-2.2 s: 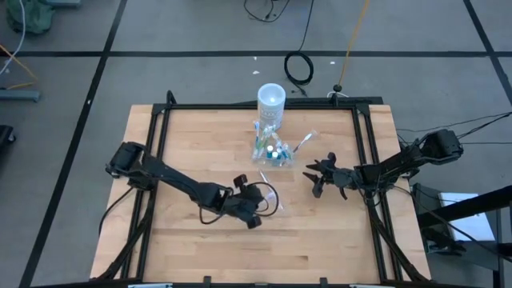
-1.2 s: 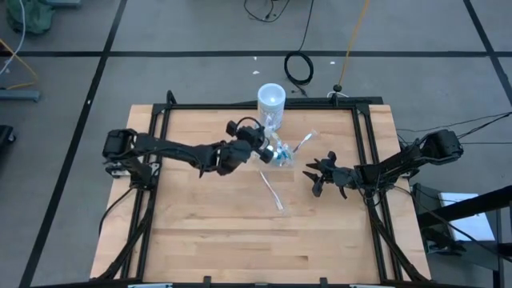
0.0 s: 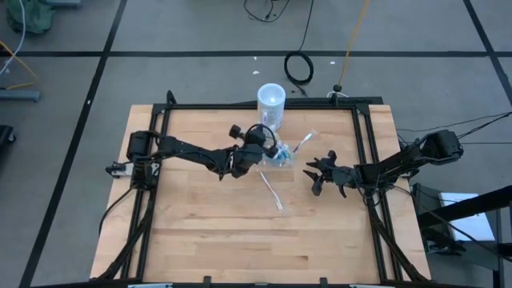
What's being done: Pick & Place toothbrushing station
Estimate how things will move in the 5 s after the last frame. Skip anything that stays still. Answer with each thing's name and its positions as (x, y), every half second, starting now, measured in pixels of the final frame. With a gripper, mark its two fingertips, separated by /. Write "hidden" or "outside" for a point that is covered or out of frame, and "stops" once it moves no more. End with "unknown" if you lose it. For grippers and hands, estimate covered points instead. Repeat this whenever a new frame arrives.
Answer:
robot's left gripper: (262, 125)/(262, 125) (262, 120)/(262, 120) (256, 119)/(256, 119) (252, 125)/(252, 125) (257, 138)/(257, 138) (259, 142)/(260, 142) (259, 143)/(261, 144) (259, 145)/(265, 150) (257, 145)/(263, 151) (264, 146)/(268, 154) (268, 140)/(271, 148)

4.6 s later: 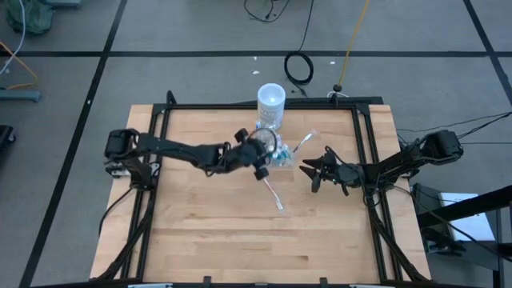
robot's left gripper: (265, 144)/(269, 152) (268, 141)/(272, 148) (267, 139)/(270, 145) (268, 136)/(269, 137) (275, 137)/(276, 137) (266, 123)/(266, 123) (257, 129)/(257, 129) (261, 133)/(261, 133) (260, 141)/(261, 141) (257, 144)/(260, 148) (250, 135)/(256, 141)

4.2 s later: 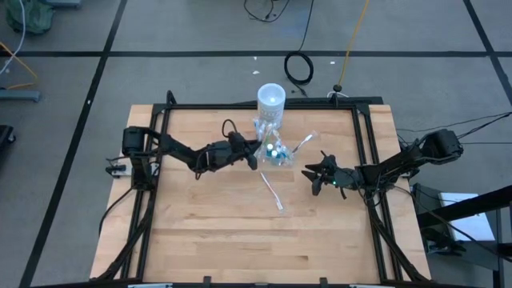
wrapped pink toothbrush: (271, 190) (271, 190) (271, 190) (271, 190) (271, 190) (271, 190) (271, 190) (272, 190) (272, 190) (268, 192) (258, 195)
robot's left gripper: (260, 141)/(262, 143) (257, 144)/(261, 149) (245, 135)/(251, 141) (253, 157)/(256, 165) (256, 178)/(256, 187) (260, 185)/(259, 195) (260, 194)/(259, 203) (243, 183)/(242, 193) (241, 179)/(240, 189) (240, 179)/(239, 189) (242, 175)/(243, 185)
robot's right gripper: (301, 171)/(304, 167) (301, 171)/(304, 167) (301, 171)/(305, 167) (301, 171)/(305, 167) (297, 186)/(297, 181) (278, 205)/(277, 197) (274, 199)/(275, 193) (269, 198)/(272, 191) (271, 199)/(274, 193) (277, 196)/(278, 193) (270, 195)/(270, 195)

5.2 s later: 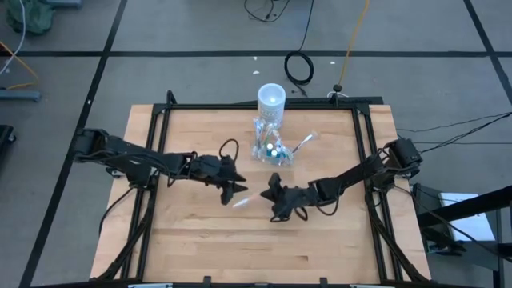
wrapped pink toothbrush: (254, 197) (254, 193) (253, 190) (252, 187) (251, 186) (253, 190) (253, 188) (253, 187) (251, 172) (240, 149) (240, 145)
robot's left gripper: (246, 180)/(247, 188) (246, 191)/(248, 198) (246, 191)/(248, 198) (247, 194)/(247, 195) (247, 190)/(248, 193) (248, 183)/(248, 186) (247, 185)/(247, 187) (244, 183)/(245, 191) (243, 176)/(244, 177) (227, 154)/(227, 154) (233, 151)/(233, 152)
robot's right gripper: (262, 194)/(262, 194) (259, 185)/(259, 185) (258, 184)/(258, 184) (258, 184)/(258, 184) (259, 186)/(258, 184) (255, 184)/(255, 180) (270, 170)/(273, 165) (266, 183)/(268, 173) (264, 170)/(268, 161) (261, 166)/(266, 159) (252, 147)/(256, 141)

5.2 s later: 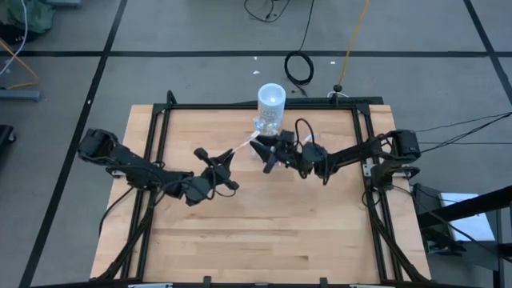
wrapped pink toothbrush: (242, 146) (244, 146) (246, 148) (248, 148) (270, 148) (294, 150) (297, 149) (296, 149) stops
robot's left gripper: (233, 151)/(233, 151) (238, 152)/(239, 152) (240, 153)/(241, 154) (238, 154)/(244, 164) (237, 157)/(244, 169) (237, 157)/(244, 169) (243, 156)/(250, 169) (242, 149)/(250, 161) (242, 148)/(249, 159) (246, 153)/(252, 165) (247, 156)/(253, 168)
robot's right gripper: (252, 141)/(255, 136) (251, 140)/(254, 134) (251, 141)/(251, 140) (249, 146)/(250, 145) (266, 143)/(266, 143) (296, 149)/(296, 148) (295, 151)/(295, 151) (294, 154)/(294, 154) (293, 158)/(292, 155) (296, 147)/(296, 141) (297, 154)/(299, 147)

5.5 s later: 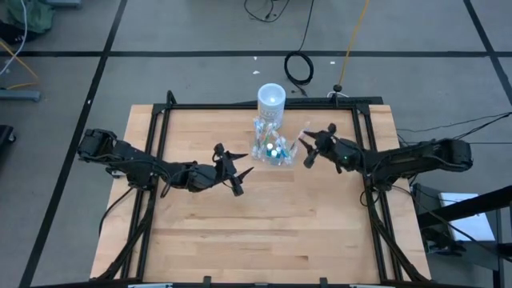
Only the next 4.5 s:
robot's right gripper: (297, 139)/(301, 133) (298, 139)/(302, 133) (299, 141)/(302, 136) (295, 145)/(298, 140) (313, 121)/(319, 118) (302, 133)/(306, 129) (301, 130)/(305, 126) (300, 128)/(305, 123) (301, 127)/(301, 126) (300, 122)/(300, 122)

